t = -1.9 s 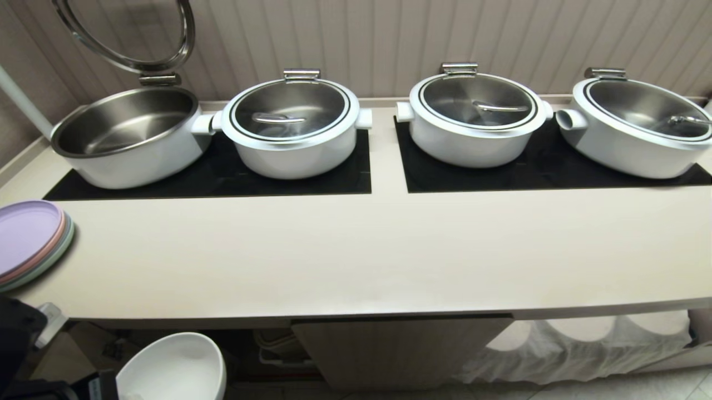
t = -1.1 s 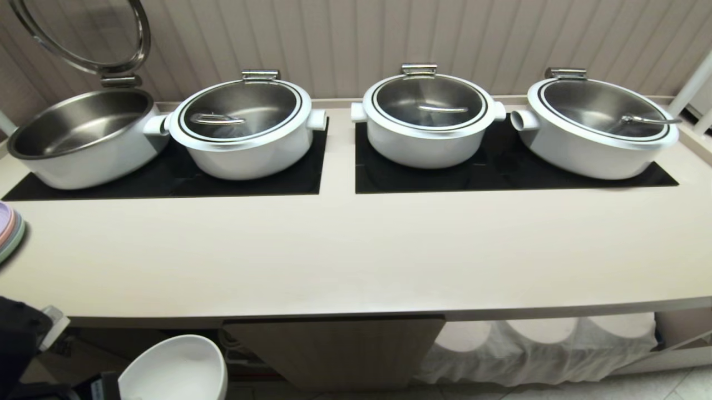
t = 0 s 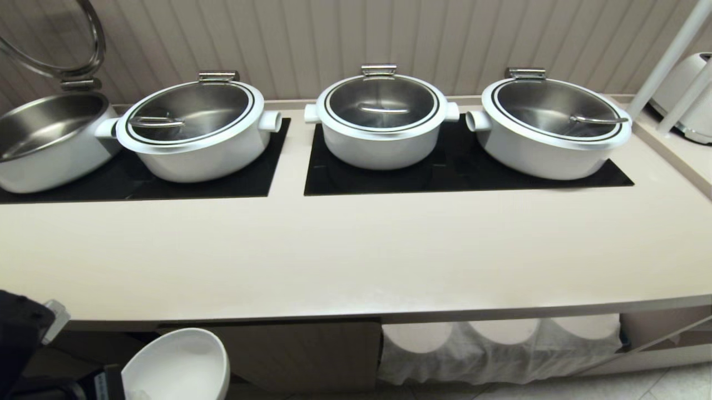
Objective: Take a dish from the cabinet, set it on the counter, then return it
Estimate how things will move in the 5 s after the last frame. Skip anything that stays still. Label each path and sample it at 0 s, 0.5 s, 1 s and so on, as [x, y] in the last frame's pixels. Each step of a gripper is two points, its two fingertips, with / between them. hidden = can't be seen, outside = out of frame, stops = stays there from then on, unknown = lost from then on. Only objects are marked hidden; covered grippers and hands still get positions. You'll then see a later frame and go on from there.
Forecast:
white bowl: [174, 377] [176, 367] [202, 326] [252, 279] [285, 237] [294, 229] [305, 223] [313, 223] [313, 224] [308, 226] [303, 228]
robot's left gripper: outside [127, 392]/[133, 388] [159, 336]/[166, 333] [218, 287]/[223, 285] [255, 248]/[259, 246] [267, 239]/[271, 237] [279, 231]/[283, 229] [287, 232]/[291, 230] [296, 233]/[300, 231] [284, 237]/[312, 223] [277, 240]/[317, 220]

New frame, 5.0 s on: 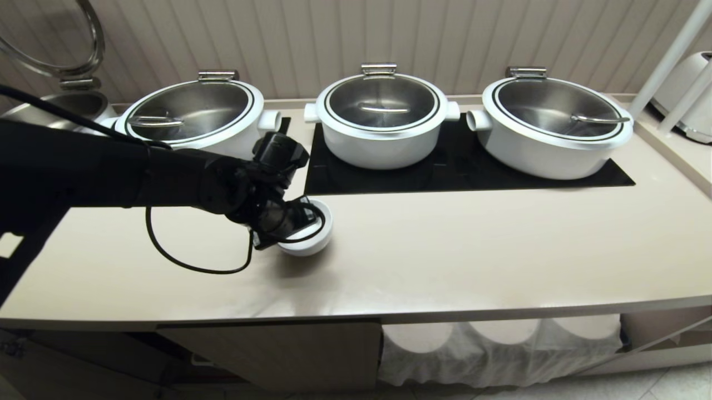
robot's left gripper: [277, 240]/[317, 220] [277, 232]/[320, 210] [278, 231]/[324, 208] [269, 225]/[318, 204] [254, 219]/[303, 197] [235, 223]/[243, 219] [176, 260]/[178, 259] [57, 299]/[60, 298] outside outside outside

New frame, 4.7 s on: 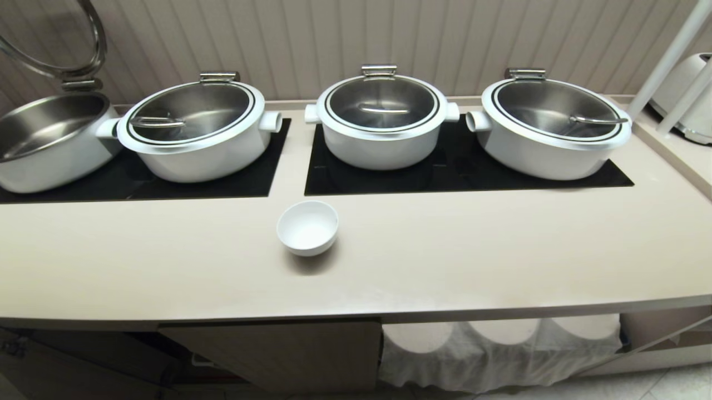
robot's left gripper: outside outside outside outside outside outside outside [6, 343]/[8, 344] [65, 296]/[67, 295] [154, 243]/[156, 243] [219, 211]/[221, 210]

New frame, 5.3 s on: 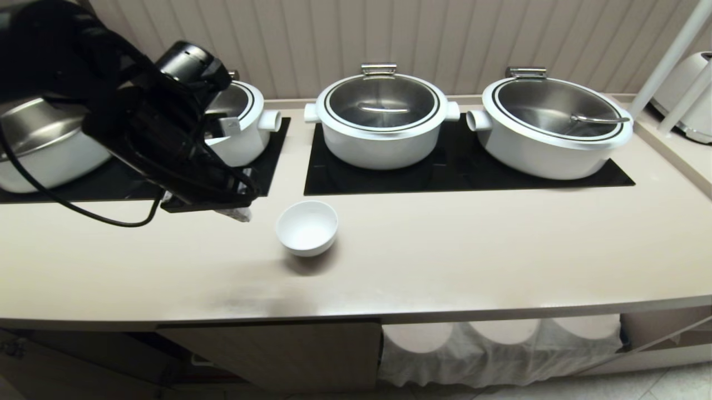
white bowl: [307, 229] [307, 229] [307, 229] [307, 229] [307, 229] [307, 229] [307, 229] [312, 233] [313, 235] [308, 238] [295, 245]
robot's left gripper: [242, 215]/[244, 215] [252, 225]/[288, 224] [246, 230]/[296, 230] [252, 234]/[304, 233] [253, 242]/[306, 241] [258, 245]/[311, 243] [262, 245]/[314, 242] [277, 244]/[299, 243] [284, 242]/[290, 241] [283, 243]/[289, 242] [274, 241]/[280, 240]

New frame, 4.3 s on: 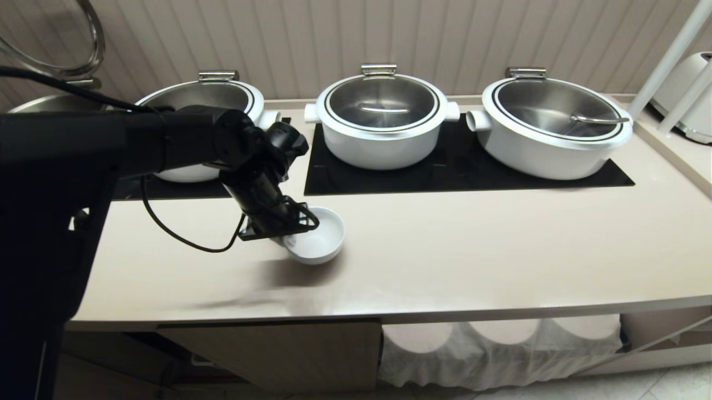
white bowl: [313, 236] [300, 243] [287, 250] [272, 258] [236, 285] [201, 312] [175, 343] [150, 373] [140, 388] stops
robot's left gripper: [284, 242]/[291, 241] [278, 243]/[283, 242] [262, 247]/[267, 246] [237, 269]/[243, 267] [202, 288]/[209, 285] [155, 330]/[164, 326] [104, 393]/[112, 390] outside outside stops

